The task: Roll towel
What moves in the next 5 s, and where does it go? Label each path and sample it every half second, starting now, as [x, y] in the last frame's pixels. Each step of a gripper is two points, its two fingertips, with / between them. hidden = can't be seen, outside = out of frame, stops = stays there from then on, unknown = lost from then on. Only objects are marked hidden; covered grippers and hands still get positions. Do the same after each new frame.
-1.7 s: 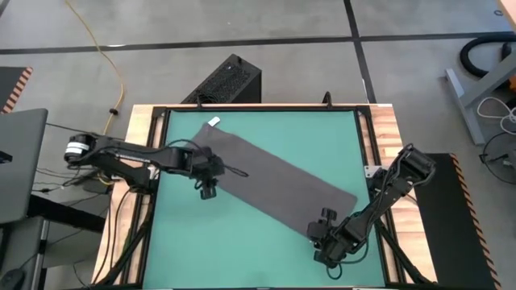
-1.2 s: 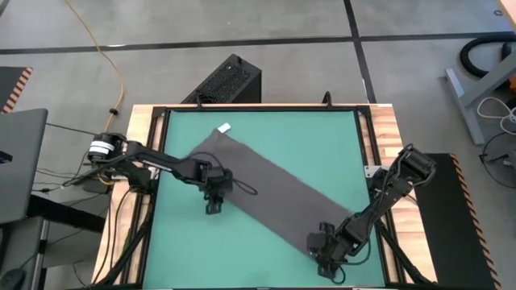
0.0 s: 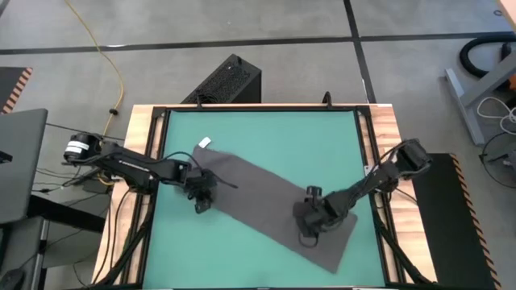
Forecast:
grey towel: [268, 205] [264, 192] [263, 182] [265, 177] [267, 173] [267, 173] [271, 179] [274, 182] [274, 183] [274, 183] [278, 180]
robot's left gripper: [206, 196]/[208, 203] [224, 227]/[222, 233] [220, 211]/[220, 218] [227, 223]/[227, 230] [243, 241]/[239, 250] [212, 213]/[212, 221] [232, 246]/[230, 255] [233, 239]/[230, 248] [225, 242]/[221, 250] [226, 239]/[224, 244] [232, 241]/[232, 241]
robot's right gripper: [302, 212]/[302, 204] [295, 162]/[295, 156] [299, 190]/[300, 184] [310, 175]/[312, 169] [307, 160]/[310, 155] [273, 192]/[275, 186] [288, 188]/[290, 183] [287, 212]/[288, 205] [283, 228]/[283, 221] [282, 227]/[283, 220] [278, 237]/[277, 230]

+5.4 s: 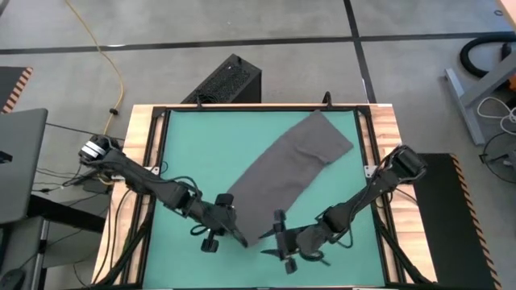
robot's left gripper: [235, 232]/[235, 232] [235, 233]/[235, 233] [234, 236]/[234, 236] [234, 232]/[231, 241] [235, 229]/[235, 242] [237, 227]/[239, 240] [232, 246]/[231, 257] [231, 239]/[230, 245] [233, 232]/[232, 238] [230, 233]/[229, 239] [221, 236]/[220, 242]
robot's right gripper: [261, 253]/[259, 239] [245, 253]/[245, 234] [245, 244]/[246, 234] [249, 237]/[249, 236] [252, 225]/[253, 224] [256, 220]/[256, 219] [261, 214]/[261, 213] [261, 215]/[261, 214] [263, 214]/[263, 213] [264, 214]/[264, 213] [267, 221]/[267, 220]

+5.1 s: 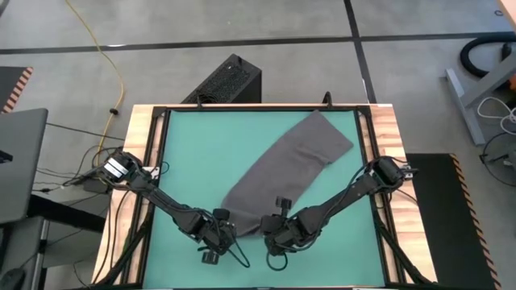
grey towel: [281, 177] [281, 177] [281, 177] [281, 178] [280, 179] [277, 182] [272, 186] [268, 189] stops
robot's left gripper: [220, 238]/[219, 243] [224, 237]/[223, 242] [228, 233]/[225, 244] [222, 235]/[221, 241] [219, 228]/[219, 228] [208, 219]/[208, 219] [198, 226]/[198, 226] [191, 226]/[191, 228] [208, 222]/[206, 231] [225, 235]/[223, 244] [229, 236]/[228, 245]
robot's right gripper: [267, 224]/[267, 223] [267, 227]/[267, 226] [267, 228]/[267, 227] [266, 228]/[267, 227] [263, 239]/[264, 238] [245, 254]/[245, 253] [240, 270]/[239, 263] [269, 226]/[269, 217] [296, 181]/[300, 176] [312, 158]/[314, 157] [310, 146]/[311, 145]

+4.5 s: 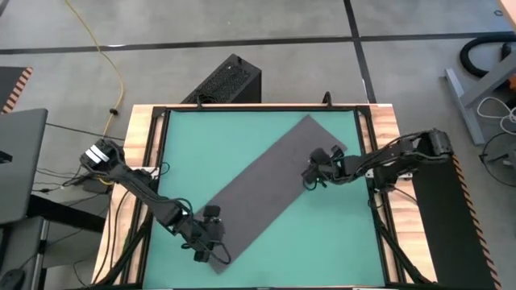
grey towel: [265, 190] [267, 188] [268, 186] [271, 186] [275, 186] [279, 186] [283, 188] [287, 189] [290, 190] [290, 191] [283, 193]
robot's left gripper: [225, 235]/[223, 244] [229, 236]/[228, 245] [232, 221]/[230, 231] [227, 217]/[223, 225] [229, 218]/[228, 224] [230, 226]/[230, 226] [231, 228]/[231, 228] [225, 229]/[225, 229] [229, 232]/[229, 232] stops
robot's right gripper: [312, 158]/[314, 157] [310, 146]/[311, 145] [307, 133]/[309, 132] [292, 185]/[292, 185] [281, 194]/[281, 193] [293, 191]/[294, 191] [282, 195]/[282, 195] [272, 214]/[272, 213] [292, 218]/[292, 218] [298, 163]/[298, 163] [288, 142]/[289, 142]

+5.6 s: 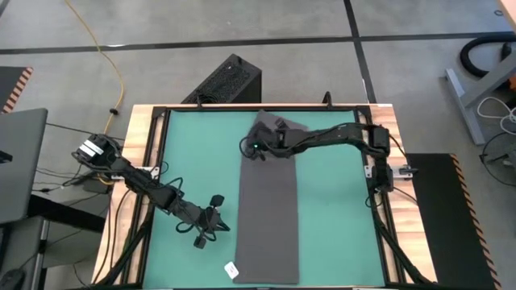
grey towel: [269, 198] [269, 198] [269, 197] [269, 197] [269, 196] [269, 196] [272, 193] [275, 189] stops
robot's left gripper: [230, 230]/[230, 230] [229, 233]/[229, 233] [230, 228]/[230, 229] [229, 231]/[229, 231] [230, 229]/[230, 229] [232, 225]/[232, 226] [232, 227]/[232, 227] [235, 222]/[235, 222] [235, 234]/[235, 234] [241, 266]/[241, 266] [234, 273]/[229, 279]
robot's right gripper: [259, 132]/[260, 132] [266, 132]/[266, 132] [254, 128]/[254, 127] [292, 135]/[293, 134] [296, 118]/[296, 118] [292, 125]/[293, 125] [296, 129]/[296, 128] [295, 112]/[295, 112] [283, 197]/[283, 196] [300, 270]/[300, 269] [302, 282]/[302, 275]

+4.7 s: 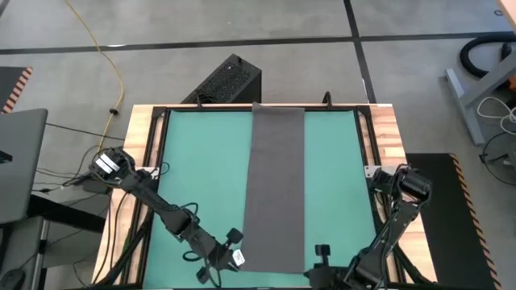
robot's left gripper: [238, 271]/[238, 272] [234, 269]/[227, 277] [244, 264]/[237, 273] [247, 266]/[240, 275] [246, 261]/[240, 270] [244, 259]/[243, 261] [238, 270]/[238, 270] [239, 274]/[239, 274] [242, 268]/[242, 268] [242, 262]/[242, 262] [243, 262]/[243, 262]
robot's right gripper: [303, 275]/[303, 273] [302, 285]/[301, 272] [302, 280]/[300, 266] [302, 282]/[299, 268] [300, 279]/[297, 266] [300, 273]/[298, 266] [300, 274]/[300, 272] [295, 281]/[295, 278] [296, 287]/[295, 280] [298, 284]/[298, 279] [300, 281]/[298, 275]

